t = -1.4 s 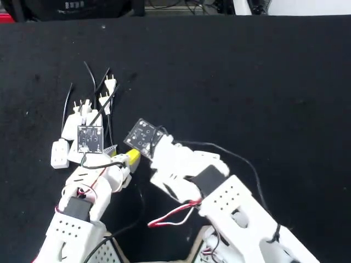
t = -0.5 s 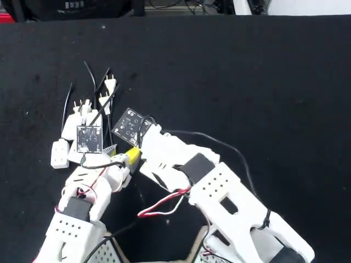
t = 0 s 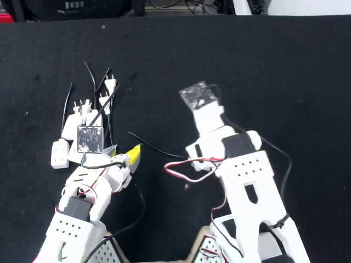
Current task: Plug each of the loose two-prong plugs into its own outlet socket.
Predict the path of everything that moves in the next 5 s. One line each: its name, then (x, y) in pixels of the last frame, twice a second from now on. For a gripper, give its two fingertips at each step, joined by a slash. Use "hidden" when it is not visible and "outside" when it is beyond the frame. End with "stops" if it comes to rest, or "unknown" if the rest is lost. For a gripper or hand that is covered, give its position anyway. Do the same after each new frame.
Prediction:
left gripper: (117, 146)/(141, 144) (117, 146)/(141, 144) (117, 146)/(141, 144) (117, 146)/(141, 144) (117, 146)/(141, 144) (117, 146)/(141, 144) (117, 146)/(141, 144) (117, 146)/(141, 144) (117, 146)/(141, 144) (114, 145)/(138, 143) (108, 145)/(131, 141)
right gripper: (203, 154)/(212, 151) (207, 154)/(215, 150) (211, 154)/(219, 150) (214, 150)/(222, 145) (210, 144)/(219, 139) (204, 145)/(213, 140) (204, 144)/(213, 140) (203, 144)/(213, 140) (202, 141)/(215, 142) (201, 139)/(217, 147) (202, 143)/(215, 153)

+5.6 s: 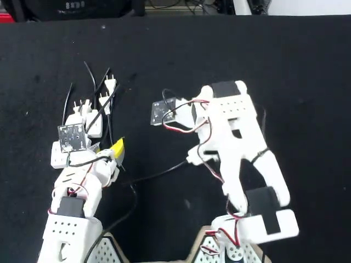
white outlet socket with black cord: (201, 153) hidden hidden hidden hidden hidden hidden hidden hidden (319, 112) (319, 112)
white two-prong plug with black cord: hidden hidden hidden hidden (291, 127) (298, 123) (305, 119) stops
left gripper: (100, 144)/(123, 138) (100, 144)/(123, 138) (100, 144)/(123, 138) (100, 144)/(123, 138) (100, 144)/(123, 138) (100, 144)/(123, 138) (100, 144)/(123, 138) (100, 144)/(123, 138) (100, 144)/(123, 138) (100, 144)/(123, 138) (78, 144)/(103, 138)
right gripper: (202, 147)/(214, 161) (205, 155)/(215, 168) (223, 152)/(233, 164) (262, 133)/(275, 143) (295, 117)/(310, 125) (302, 112)/(318, 119) (309, 107)/(326, 113) (314, 95)/(333, 104) (324, 75)/(343, 83) (224, 115)/(246, 112) (188, 145)/(205, 139)

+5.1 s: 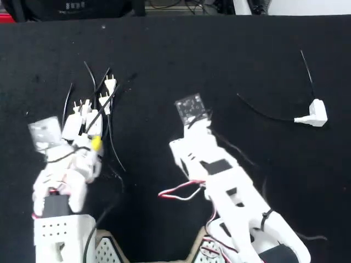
white outlet socket with black cord: (80, 150) (80, 150) (80, 150) (77, 151) (65, 155) (60, 156) (101, 156) (137, 157) (152, 161) (167, 165) (164, 165)
white outlet socket with black cord: hidden hidden (60, 153) (60, 153) hidden hidden hidden (47, 157) stops
left gripper: (72, 144)/(98, 138) (53, 145)/(76, 138) (59, 152)/(84, 148) (61, 150)/(89, 146) (56, 153)/(74, 149) (51, 152)/(68, 148) (94, 152)/(111, 151) (131, 153)/(147, 153) (139, 157)/(154, 159) (148, 162)/(161, 164) (143, 162)/(155, 165)
right gripper: (184, 150)/(200, 144) (182, 152)/(197, 145) (182, 152)/(197, 145) (182, 152)/(197, 145) (182, 152)/(197, 145) (184, 151)/(200, 145) (199, 148)/(215, 144) (212, 145)/(228, 143) (218, 143)/(234, 142) (224, 141)/(240, 141) (224, 141)/(240, 141)

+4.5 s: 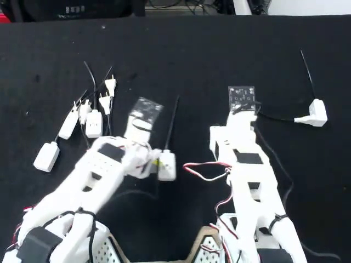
white outlet socket with black cord: (167, 165) (164, 165) (161, 165) (160, 165) (158, 165) (152, 165) (146, 164) (151, 166) (159, 167) (166, 168) (166, 168)
left gripper: (148, 162)/(161, 164) (143, 162)/(155, 165) (137, 163)/(149, 165) (144, 159)/(156, 161) (152, 154)/(166, 156) (136, 158)/(150, 159) (121, 161)/(134, 162) (120, 155)/(136, 155) (122, 147)/(142, 145) (121, 143)/(145, 141) (102, 155)/(134, 157)

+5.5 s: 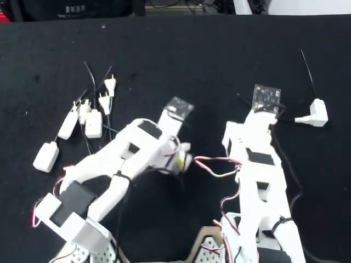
white outlet socket with black cord: (179, 161) (183, 148) (182, 149) (181, 156) (181, 166) (185, 158) (189, 150) stops
left gripper: (169, 164)/(181, 169) (165, 149)/(179, 151) (121, 133)/(145, 128) (109, 156)/(138, 149) (114, 161)/(140, 157) (143, 158)/(163, 156) (172, 154)/(185, 156) (153, 140)/(169, 141) (67, 129)/(85, 128) (65, 114)/(83, 112) (91, 108)/(106, 106)

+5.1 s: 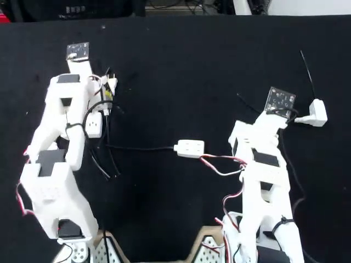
white two-prong plug with black cord: (105, 104) (104, 102) (103, 101) (103, 102) (104, 105) hidden (165, 170) (165, 170) hidden hidden hidden
left gripper: (97, 107)/(111, 105) (98, 105)/(110, 104) (99, 103)/(108, 102) (99, 104)/(108, 103) (106, 119)/(114, 118) (121, 149)/(130, 150) (135, 155)/(152, 154) (97, 149)/(114, 146) (88, 147)/(105, 143) stops
right gripper: (244, 139)/(260, 143) (244, 139)/(260, 143) (244, 139)/(260, 143) (244, 139)/(260, 143) (243, 139)/(259, 143) (241, 139)/(257, 143) (240, 139)/(256, 142) (200, 152)/(216, 150) (173, 171)/(189, 165) (163, 174)/(179, 167) (155, 173)/(171, 165)

